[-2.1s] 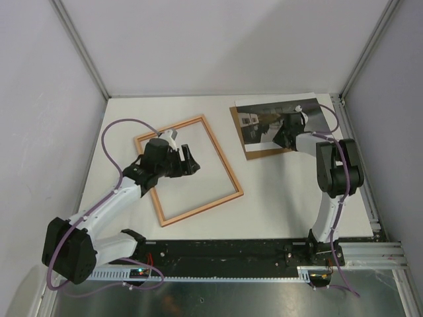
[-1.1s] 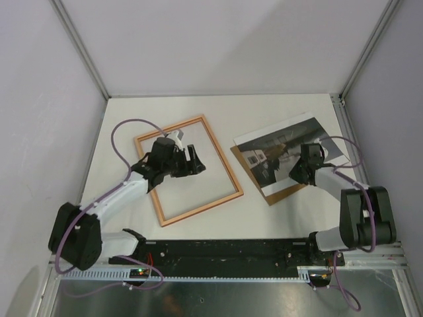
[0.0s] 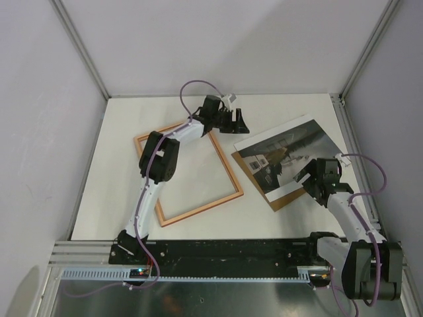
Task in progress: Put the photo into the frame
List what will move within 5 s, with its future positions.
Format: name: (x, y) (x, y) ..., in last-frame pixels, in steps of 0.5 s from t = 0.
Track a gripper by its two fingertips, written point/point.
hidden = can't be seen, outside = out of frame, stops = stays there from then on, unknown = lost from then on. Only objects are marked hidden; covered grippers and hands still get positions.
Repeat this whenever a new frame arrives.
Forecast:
photo print: (291, 155) (291, 155) (291, 154) (288, 151) (285, 150) (282, 149) (278, 146) (271, 137) (221, 119) (167, 140) (173, 152)
robot's left gripper: (238, 132)/(249, 132) (241, 136)/(253, 137) (242, 141)/(253, 141) (240, 144)/(248, 144) (238, 146)/(244, 145) (238, 148)/(243, 147) (239, 151)/(239, 151) (241, 131)/(241, 131) (203, 125)/(203, 125) (158, 134)/(158, 134) (194, 155)/(194, 155)
robot's right gripper: (297, 179)/(313, 194) (298, 172)/(312, 188) (297, 167)/(310, 182) (298, 160)/(311, 175) (297, 157)/(310, 171) (296, 157)/(308, 170) (296, 158)/(308, 171) (302, 155)/(316, 168) (287, 147)/(303, 158) (262, 144)/(279, 152) (260, 149)/(278, 156)

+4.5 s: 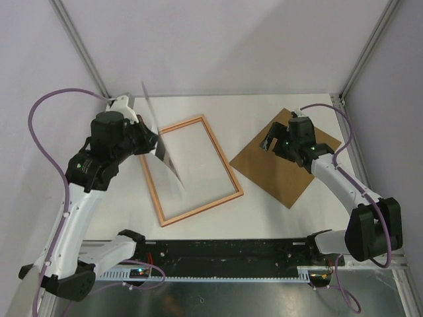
wooden picture frame: (186, 168) (186, 168) (186, 168) (186, 168) (186, 168) (186, 168) (189, 166) (196, 167) stops
photo print: (162, 142) (174, 153) (188, 166) (191, 167) (192, 167) (192, 167) (196, 166) (202, 167) stops
robot's left gripper: (158, 136)/(158, 136) (196, 157)/(196, 157) (213, 162)/(219, 163) (189, 157)/(205, 155) (136, 160)/(139, 157) (136, 166)/(136, 166) (141, 154)/(141, 154) (154, 152)/(154, 152) stops
robot's right gripper: (261, 145)/(279, 152) (261, 149)/(279, 156) (257, 152)/(275, 159) (244, 159)/(261, 164) (231, 161)/(247, 162) (227, 156)/(243, 157) (221, 160)/(237, 160) (223, 170)/(239, 170) (226, 162)/(242, 164) (225, 148)/(240, 151) (225, 146)/(240, 150)

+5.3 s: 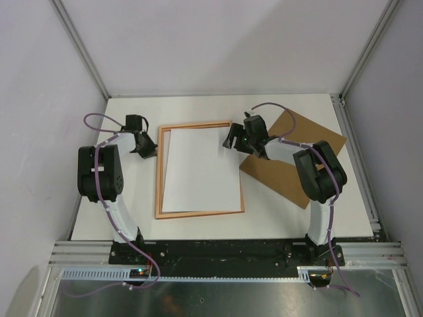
wooden picture frame: (197, 168) (197, 168) (197, 168) (197, 168) (198, 168) (198, 168) (198, 168) (197, 168) (193, 166) (181, 164) (181, 164)
photo print: (202, 169) (201, 169) (199, 168) (197, 168) (198, 168) (198, 168) (198, 168) (197, 168) (193, 167) (181, 164) (181, 164)
robot's left gripper: (157, 154)/(157, 154) (157, 154)/(157, 154) (155, 155)/(155, 155) (156, 155)/(156, 155) (156, 155)/(156, 155) (161, 145)/(163, 144) (196, 152)/(201, 151) (195, 152)/(199, 151) (195, 153)/(199, 152) (198, 150)/(203, 149) (222, 133)/(232, 132)
robot's right gripper: (225, 145)/(238, 148) (223, 145)/(236, 148) (219, 143)/(232, 146) (211, 143)/(225, 144) (221, 136)/(238, 138) (254, 146)/(270, 152) (253, 186)/(266, 188) (242, 201)/(249, 201) (235, 200)/(239, 200) (218, 194)/(230, 194) (280, 159)/(298, 170)

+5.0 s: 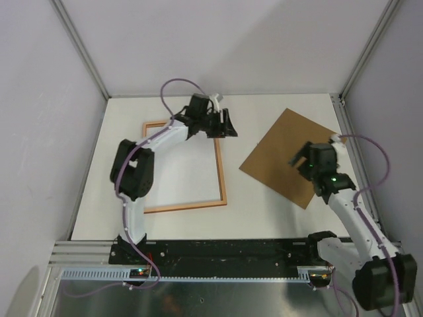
brown backing board: (293, 157) (293, 157) (292, 154) (287, 149) (279, 151) (269, 153) (254, 157) (242, 160) (242, 159) (241, 158) (239, 157)
robot's left gripper: (226, 136)/(237, 135) (240, 158)/(252, 158) (244, 156)/(257, 157) (243, 155)/(255, 157) (237, 164)/(247, 164) (231, 165)/(241, 165) (211, 180)/(223, 180) (208, 182)/(222, 182) (199, 176)/(213, 175) stops
robot's right gripper: (292, 160)/(309, 173) (317, 175)/(330, 194) (307, 170)/(319, 187) (302, 160)/(315, 175) (297, 161)/(311, 175) (289, 164)/(304, 177) (270, 167)/(286, 177) (265, 167)/(280, 176) (264, 167)/(279, 176) (262, 166)/(277, 174) (261, 166)/(276, 173)

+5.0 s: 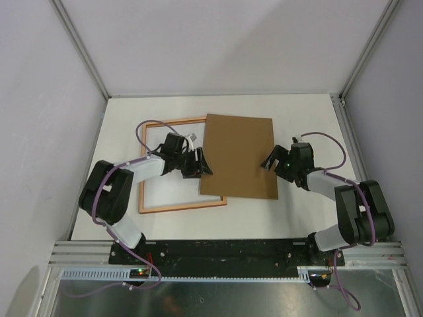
brown backing board: (239, 157) (237, 155) (237, 151) (237, 150) (236, 151) (238, 151) (238, 151) (237, 149) (247, 136) (265, 117) (258, 111)
robot's left gripper: (201, 176)/(212, 173) (201, 178)/(210, 175) (205, 174)/(206, 174) (207, 164)/(207, 164) (208, 168)/(208, 168) (212, 167)/(212, 167) (212, 166)/(212, 166) (211, 165)/(211, 165) (208, 150)/(219, 143) (194, 121)/(205, 113) (198, 153)/(206, 142)
robot's right gripper: (261, 166)/(276, 173) (259, 165)/(274, 173) (258, 163)/(273, 170) (253, 166)/(270, 171) (259, 166)/(279, 169) (224, 191)/(246, 179) (225, 188)/(243, 177) (233, 179)/(244, 174) (242, 165)/(242, 165) (267, 131)/(267, 131) (274, 114)/(274, 114)

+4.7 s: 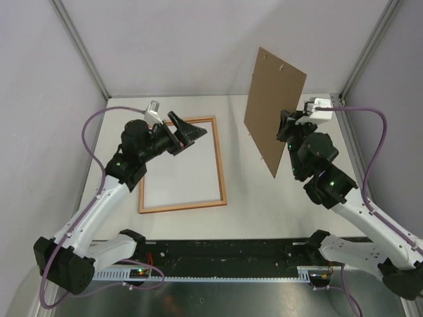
brown backing board: (273, 108) (244, 114) (238, 106) (237, 111) (235, 115) (235, 117) (235, 119) (216, 113) (173, 102) (144, 100) (155, 104)
robot's left gripper: (194, 140)/(205, 130) (199, 160)/(203, 148) (197, 155)/(196, 143) (201, 151)/(199, 138) (205, 141)/(203, 132) (206, 139)/(205, 134) (207, 132)/(207, 132) (193, 123)/(193, 123) (152, 112)/(152, 112) (132, 115)/(132, 115) (140, 117)/(140, 117)
robot's right gripper: (283, 111)/(283, 111) (265, 113)/(265, 113) (267, 104)/(267, 104) (266, 113)/(266, 113) (266, 120)/(266, 120) (265, 127)/(265, 127) (267, 132)/(267, 132) (265, 139)/(271, 151) (245, 160)/(256, 165) (224, 177)/(236, 176) (220, 183)/(232, 181)

